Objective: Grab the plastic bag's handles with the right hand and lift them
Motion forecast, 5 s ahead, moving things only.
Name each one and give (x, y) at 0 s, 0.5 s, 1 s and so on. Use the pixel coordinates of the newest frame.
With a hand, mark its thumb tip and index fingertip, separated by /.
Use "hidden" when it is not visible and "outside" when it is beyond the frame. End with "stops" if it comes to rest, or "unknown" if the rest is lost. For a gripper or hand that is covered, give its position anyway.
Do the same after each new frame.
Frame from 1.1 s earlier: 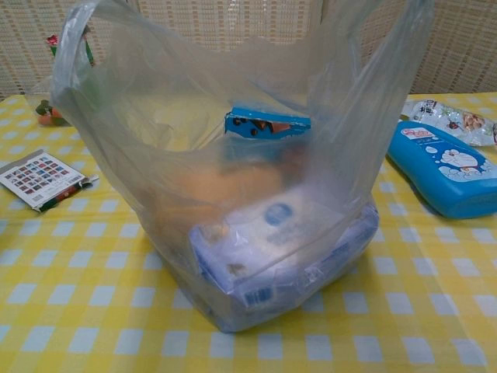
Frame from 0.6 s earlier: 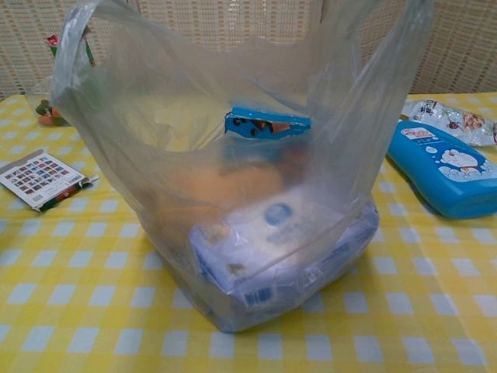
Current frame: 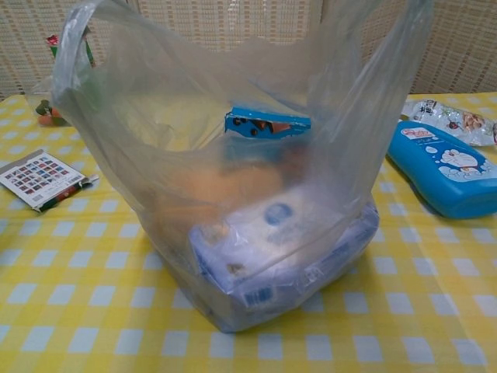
translucent plastic bag of groceries: (241, 163) (241, 163) (241, 163) (234, 166) (231, 169) (229, 170) (230, 173) (231, 180) (230, 183) (227, 178) (225, 171)
right robot hand: outside (466, 200)/(400, 60) (407, 204)/(307, 64) (335, 199)/(238, 67) (277, 195)/(189, 66) (233, 198)/(147, 64) (192, 199)/(108, 60) (159, 203)/(78, 70) (123, 215)/(39, 80) (91, 191)/(9, 33) (47, 138)/(37, 0)

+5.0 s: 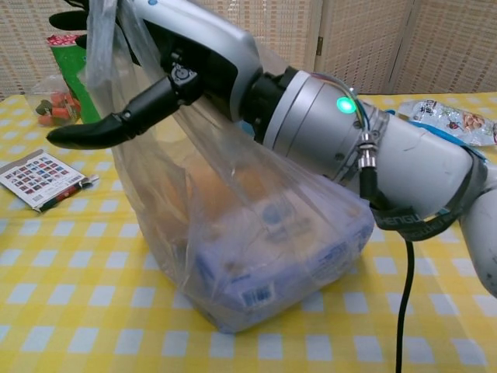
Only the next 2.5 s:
translucent plastic bag of groceries: (225, 171) (236, 168) (243, 168) (247, 170) (248, 173) (241, 149)
right robot hand: (47, 138)/(37, 0) (38, 51)/(54, 0) (70, 8)/(98, 0) (123, 0)/(146, 0) (153, 2)/(170, 0) outside

